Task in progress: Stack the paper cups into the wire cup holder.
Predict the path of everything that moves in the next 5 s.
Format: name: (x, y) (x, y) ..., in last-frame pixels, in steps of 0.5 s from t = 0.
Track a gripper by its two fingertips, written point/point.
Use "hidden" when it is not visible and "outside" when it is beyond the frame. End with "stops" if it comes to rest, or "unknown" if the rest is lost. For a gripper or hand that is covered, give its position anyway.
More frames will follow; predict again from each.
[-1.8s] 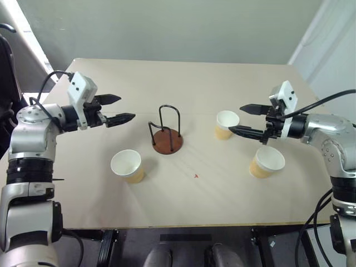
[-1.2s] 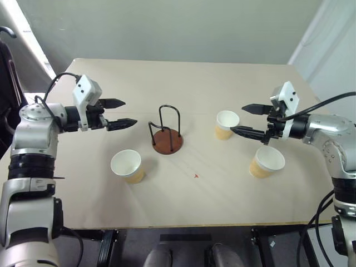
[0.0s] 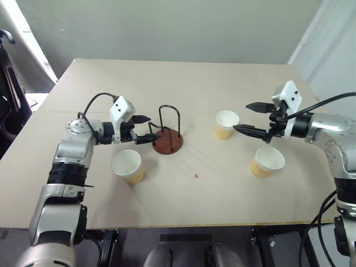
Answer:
wire cup holder with wooden base: (167, 132) (176, 134) (188, 135) (194, 149) (195, 153) (196, 154) stops
left gripper: (151, 119)/(161, 136) (164, 124)/(170, 134) (178, 129)/(180, 132) (185, 143)/(186, 145) (185, 146)/(186, 148) (187, 147)/(190, 156) (182, 140)/(186, 157) (173, 133)/(178, 155) (171, 127)/(176, 148) (176, 120)/(182, 143) (176, 123)/(179, 148)
right gripper: (245, 106)/(233, 127) (246, 105)/(234, 126) (247, 105)/(234, 126) (253, 105)/(240, 125) (256, 113)/(247, 136) (252, 117)/(247, 143) (249, 119)/(245, 145) (248, 120)/(243, 145) (259, 137)/(256, 163) (266, 155)/(265, 182) (263, 160)/(259, 176)

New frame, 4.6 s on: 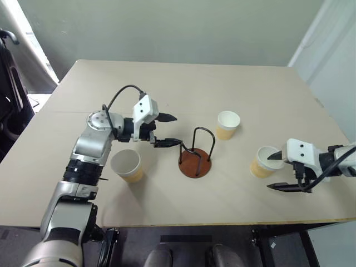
yellow and white paper cup: (267, 162) (267, 162) (262, 159) (240, 143) (219, 127) (206, 128) (199, 145) (195, 152) stops
yellow and white paper cup: (226, 125) (226, 125) (226, 125) (226, 125) (226, 125) (226, 125) (226, 125) (226, 125) (226, 125) (226, 125) (230, 114)
left gripper: (177, 119)/(183, 142) (176, 125)/(177, 149) (158, 117)/(156, 141) (160, 118)/(158, 143) (162, 120)/(160, 144) (163, 121)/(160, 145) (162, 122)/(160, 146) stops
right gripper: (267, 159)/(266, 186) (261, 161)/(258, 174) (261, 159)/(255, 166) (242, 142)/(234, 151) (222, 126)/(214, 137) (210, 128)/(202, 139) (198, 124)/(195, 142) (207, 114)/(205, 135) (222, 116)/(219, 134) (225, 122)/(222, 133) (230, 115)/(225, 123)

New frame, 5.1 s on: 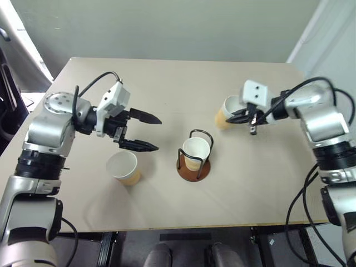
yellow and white paper cup: (230, 112) (215, 102) (209, 118) (205, 129) (206, 136) (203, 141) (198, 148) stops
left gripper: (162, 123)/(159, 149) (163, 118)/(160, 145) (166, 119)/(163, 144) (165, 119)/(162, 143) (164, 118)/(161, 143) (163, 118)/(161, 142) (161, 117)/(158, 143) (146, 131)/(140, 162) (125, 153)/(115, 185) (131, 157)/(120, 189) (134, 159)/(123, 189)
right gripper: (231, 113)/(226, 121) (224, 101)/(212, 113) (215, 117)/(205, 128) (210, 128)/(201, 138) (209, 136)/(203, 146) (201, 136)/(201, 149) (201, 118)/(199, 145) (207, 108)/(203, 134) (207, 109)/(204, 135) (216, 123)/(219, 154) (216, 128)/(220, 160)

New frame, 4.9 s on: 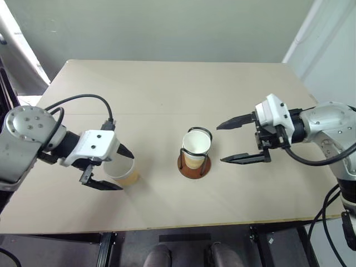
yellow and white paper cup: (123, 168) (123, 168) (123, 168) (124, 165) (136, 151) (142, 142) (169, 117) (192, 113) (197, 125) (198, 129) (199, 131)
left gripper: (134, 158)/(123, 189) (135, 163)/(122, 193) (126, 172)/(121, 188) (124, 170)/(125, 178) (135, 155)/(138, 162) (140, 144)/(145, 152) (164, 118)/(170, 127) (185, 113)/(192, 124) (191, 125)/(195, 136) (194, 129)/(196, 140) (199, 127)/(197, 142)
right gripper: (216, 129)/(220, 160) (215, 128)/(219, 159) (215, 127)/(219, 159) (215, 127)/(219, 159) (215, 128)/(219, 160) (217, 115)/(219, 147) (217, 106)/(217, 139) (235, 97)/(232, 130) (245, 92)/(240, 125) stops

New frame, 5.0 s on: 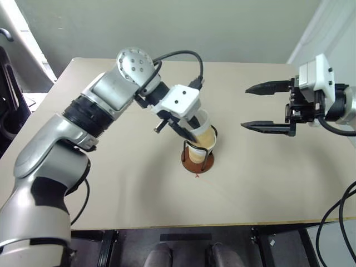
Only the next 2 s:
yellow and white paper cup: (199, 131) (202, 140) stops
left gripper: (199, 127)/(197, 142) (211, 129)/(190, 153) (176, 103)/(179, 126) (142, 87)/(160, 99) (130, 84)/(152, 91)
right gripper: (245, 91)/(240, 125) (245, 90)/(241, 123) (251, 95)/(240, 117) (259, 96)/(241, 108) (270, 93)/(249, 100)

